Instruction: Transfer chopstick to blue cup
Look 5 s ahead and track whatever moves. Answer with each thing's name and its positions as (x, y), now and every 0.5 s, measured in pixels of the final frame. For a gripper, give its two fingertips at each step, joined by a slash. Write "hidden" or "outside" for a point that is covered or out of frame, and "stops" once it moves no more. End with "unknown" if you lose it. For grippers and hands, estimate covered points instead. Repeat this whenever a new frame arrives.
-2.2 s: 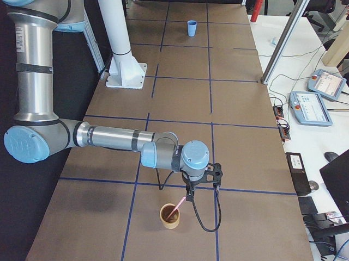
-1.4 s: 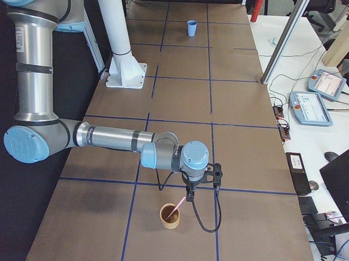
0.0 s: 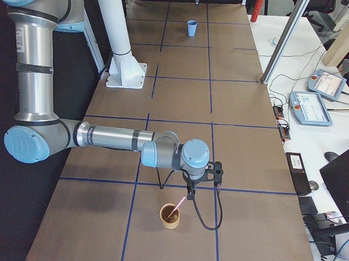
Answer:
blue cup: (192, 28) (192, 28) (192, 28) (192, 28) (195, 30) (199, 33) (199, 41) (195, 55) (192, 70) stops
robot's left gripper: (195, 5)/(196, 9) (193, 17)/(194, 21) (191, 21)/(192, 26) (191, 24)/(191, 26) (191, 23)/(191, 23) (200, 21)/(200, 21) (196, 46)/(196, 46) (193, 62)/(193, 63) (190, 65)/(190, 65) (189, 66)/(189, 67) (188, 67)/(189, 70)
robot's right gripper: (192, 174)/(191, 194) (193, 173)/(192, 193) (193, 173)/(192, 193) (193, 172)/(192, 193) (194, 172)/(193, 192) (195, 169)/(195, 190) (195, 168)/(195, 188) stops

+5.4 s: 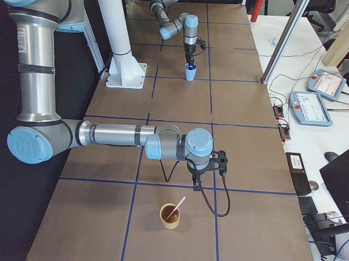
pink chopstick: (175, 209) (175, 209) (175, 209) (175, 209) (175, 209) (175, 209) (175, 209) (177, 208) (178, 207) (181, 206) (185, 205)
robot's left gripper: (188, 63)/(191, 69) (190, 49)/(194, 54) (192, 36)/(196, 40) (193, 35)/(197, 40) (192, 35)/(196, 40) (192, 36)/(196, 41) (192, 36)/(196, 41) stops
robot's right gripper: (196, 166)/(197, 186) (197, 166)/(197, 186) (199, 170)/(198, 191) (194, 181)/(194, 203) (182, 191)/(182, 213) (180, 194)/(180, 217) (179, 195)/(179, 217) (181, 199)/(181, 212) (184, 203)/(184, 205) (189, 202)/(189, 204) (192, 199)/(192, 201)

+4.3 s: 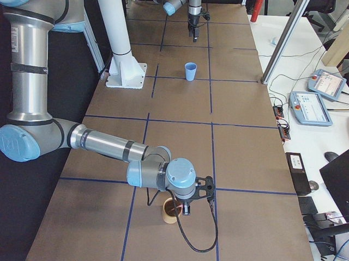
pink chopstick: (179, 207) (184, 206) (189, 184) (200, 134) (210, 85) (206, 65) (201, 53) (199, 52) (197, 64) stops
robot's left gripper: (190, 38)/(194, 43) (190, 38)/(194, 43) (190, 37)/(194, 42) (189, 36)/(193, 40) (195, 27)/(197, 32) (202, 10)/(200, 16) outside/(202, 5) outside/(202, 3) stops
robot's right gripper: (187, 202)/(187, 204) (192, 203)/(192, 205) (193, 179)/(193, 181) (214, 130)/(214, 132) (219, 77)/(219, 79) (211, 58)/(211, 59) (205, 44)/(205, 45) (203, 45)/(203, 46) (200, 48)/(200, 51) (202, 46)/(203, 55) (206, 77)/(211, 88)

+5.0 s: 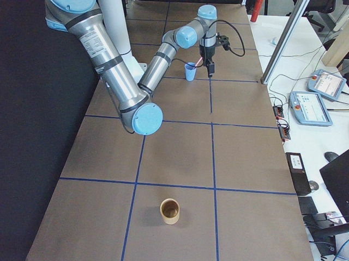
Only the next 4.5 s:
robot's left gripper: outside/(201, 1) outside/(199, 1) outside/(197, 2) outside outside outside/(194, 2) stops
robot's right gripper: (206, 74)/(211, 85) (206, 115)/(210, 130) (199, 146)/(201, 164) (196, 154)/(196, 173) (192, 159)/(190, 177) (188, 164)/(186, 183) (190, 166)/(187, 186) stops

